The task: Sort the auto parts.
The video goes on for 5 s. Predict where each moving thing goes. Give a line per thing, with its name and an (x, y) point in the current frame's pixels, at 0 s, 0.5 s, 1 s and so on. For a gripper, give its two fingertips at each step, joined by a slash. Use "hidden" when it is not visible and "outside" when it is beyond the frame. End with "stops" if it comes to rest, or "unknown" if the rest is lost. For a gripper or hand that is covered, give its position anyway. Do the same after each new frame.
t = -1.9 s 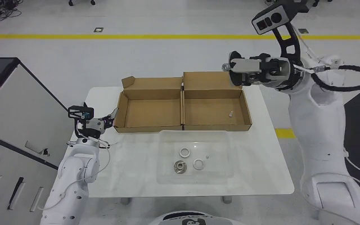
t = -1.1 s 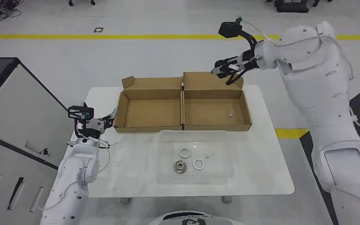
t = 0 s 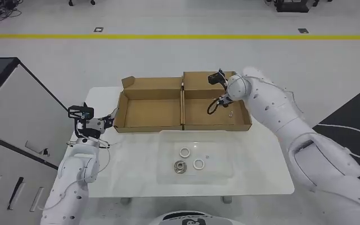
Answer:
robot's right gripper: (222, 104)/(223, 104) (224, 113)/(224, 113) (220, 114)/(227, 111) (208, 104)/(231, 94) (204, 114)/(227, 98) (201, 144)/(220, 119) (200, 148)/(217, 122) (201, 160)/(217, 132) (204, 162)/(217, 139) (205, 164)/(213, 150) (204, 162)/(211, 150)

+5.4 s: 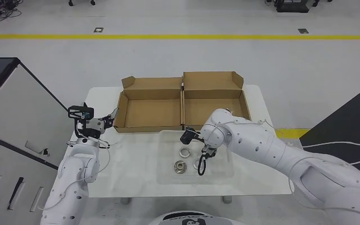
small silver bolt: hidden hidden (202, 148) (203, 141) (210, 114) (222, 106) (230, 108) (250, 92) (274, 70) (258, 75) (246, 78)
robot's right gripper: (206, 159)/(211, 152) (208, 155)/(208, 155) (205, 146)/(205, 146) (206, 140)/(206, 140) (214, 113)/(214, 113) (218, 105)/(217, 105) (230, 108)/(229, 108) (233, 99)/(232, 99) (281, 66)/(280, 67) (221, 88)/(220, 88) (274, 67)/(273, 68)

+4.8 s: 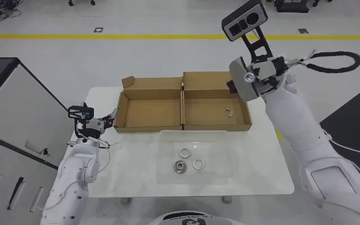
small silver bolt: (249, 78) (242, 79) (248, 77) (272, 69) (276, 67) (249, 65) (230, 68) (218, 73) hidden hidden hidden
robot's right gripper: (244, 80)/(243, 81) (265, 68)/(264, 69) (236, 83)/(236, 83) (269, 72)/(268, 72) (269, 72)/(268, 72) (242, 64)/(242, 64) (231, 60)/(231, 60) (221, 77)/(222, 77) (221, 98)/(221, 98) (222, 111)/(222, 110) (224, 116)/(224, 116)

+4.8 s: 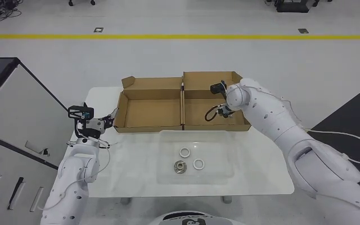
robot's left gripper: (82, 105)/(119, 109) (82, 105)/(119, 109) (82, 105)/(119, 109) (82, 105)/(119, 109) (82, 105)/(119, 109) (82, 105)/(119, 109) (82, 105)/(119, 109) (119, 93)/(152, 115) (159, 104)/(179, 137) (180, 117)/(192, 152) (193, 130)/(201, 165)
robot's right gripper: (223, 114)/(223, 114) (221, 116)/(227, 115) (210, 103)/(234, 97) (213, 100)/(240, 91) (229, 90)/(244, 95) (274, 78)/(257, 98) stops

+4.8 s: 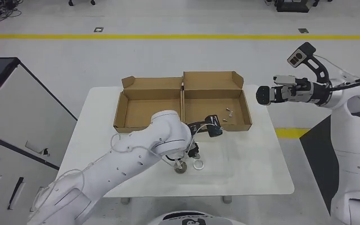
silver metal ring: (199, 164) (199, 164) (199, 164) (199, 164) (199, 164) (199, 164) (199, 164) (199, 164) (199, 164) (204, 163) (209, 158)
robot's left gripper: (189, 125)/(198, 160) (194, 134)/(203, 167) (194, 130)/(202, 163) (197, 133)/(202, 168) (198, 137)/(202, 167) (196, 149)/(198, 165) (196, 153)/(198, 167) (196, 153)/(198, 167) (197, 155)/(198, 167) (203, 158)/(203, 159) (207, 157)/(207, 157)

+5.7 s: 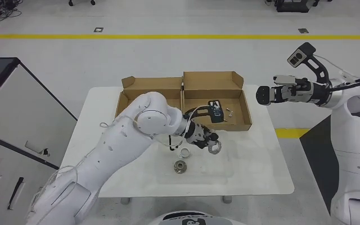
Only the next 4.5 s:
silver metal ring: (214, 147) (209, 138) (201, 151) (190, 175) (178, 165) (133, 128) (106, 94) (147, 89) (152, 87) (147, 85)
robot's left gripper: (215, 143)/(215, 143) (213, 126)/(213, 127) (217, 134)/(217, 135) (206, 162)/(205, 163) (202, 161)/(202, 162) (159, 110)/(158, 111) (95, 59)/(94, 60) (160, 71)/(160, 71) (117, 57)/(116, 58) (158, 70)/(158, 70)

